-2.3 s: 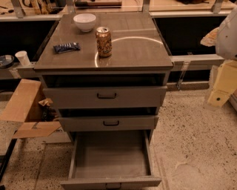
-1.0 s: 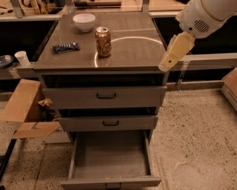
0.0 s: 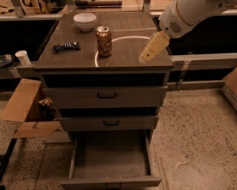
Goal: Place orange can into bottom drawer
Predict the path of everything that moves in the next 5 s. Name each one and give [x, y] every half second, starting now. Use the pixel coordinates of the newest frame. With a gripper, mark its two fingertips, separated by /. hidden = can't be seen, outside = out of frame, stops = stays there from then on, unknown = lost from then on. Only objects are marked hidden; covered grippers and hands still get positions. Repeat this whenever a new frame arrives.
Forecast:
robot gripper: [141, 61]/[145, 50] [131, 56]/[135, 46] [121, 52]/[125, 41] [113, 47]/[118, 37] [106, 43]/[111, 33] [99, 43]/[105, 32] [94, 43]/[101, 32] [92, 40]/[101, 29] [94, 37]/[102, 27] [97, 35]/[104, 26] [97, 36]/[104, 25]

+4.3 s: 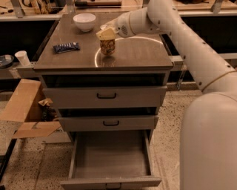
orange can: [107, 40] [107, 40] [108, 40] [106, 58] [105, 76] [108, 81] [115, 93] [124, 110] [128, 122] [130, 129] [129, 133]
robot gripper: [97, 35]/[104, 26] [97, 35]/[104, 25] [98, 36]/[104, 24] [96, 55]/[101, 42] [94, 75]/[98, 60] [97, 80]/[101, 65] [104, 93]/[108, 78] [113, 110]/[118, 96] [119, 121]/[124, 108] [120, 128]/[126, 115] [121, 132]/[126, 120]

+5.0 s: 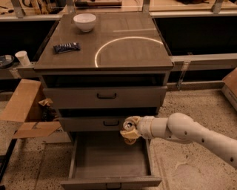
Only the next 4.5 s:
orange can: [129, 133] [129, 141] [129, 150] [128, 152] [127, 154] [127, 156] [127, 156] [127, 157] [128, 158] [129, 158]
robot gripper: [121, 132]/[126, 120] [121, 141]/[126, 129] [122, 149]/[126, 139] [122, 151]/[126, 141] [121, 154]/[124, 143] [121, 157]/[124, 147] [121, 159]/[124, 148] [122, 159]/[124, 149] [124, 163]/[128, 145] [126, 167]/[132, 141]

